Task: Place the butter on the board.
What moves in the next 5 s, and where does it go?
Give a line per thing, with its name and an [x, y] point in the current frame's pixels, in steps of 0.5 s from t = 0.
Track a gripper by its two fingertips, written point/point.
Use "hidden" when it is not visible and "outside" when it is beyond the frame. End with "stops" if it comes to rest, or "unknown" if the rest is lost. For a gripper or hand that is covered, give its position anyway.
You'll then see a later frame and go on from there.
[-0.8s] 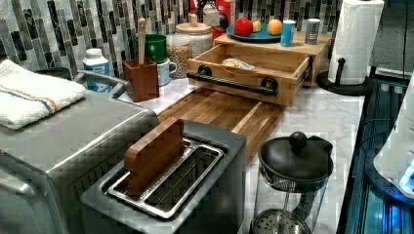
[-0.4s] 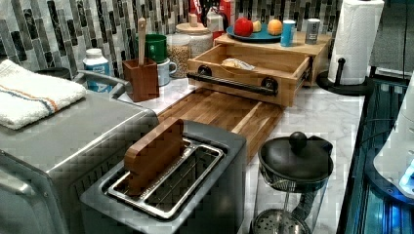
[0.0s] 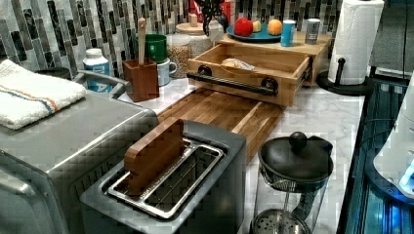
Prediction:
pale butter block: [216, 32] [219, 51] [217, 73] [210, 93] [205, 105] [202, 116] hidden hidden [226, 130] stops
black robot gripper: [208, 34]/[225, 30] [211, 49]/[228, 48] [210, 69]/[228, 69] [203, 86]/[221, 89] [199, 99]/[217, 103] [196, 110]/[213, 116] [203, 121]/[223, 125] [209, 129]/[234, 132] [198, 123]/[237, 130] [200, 122]/[237, 124] [200, 122]/[236, 124]

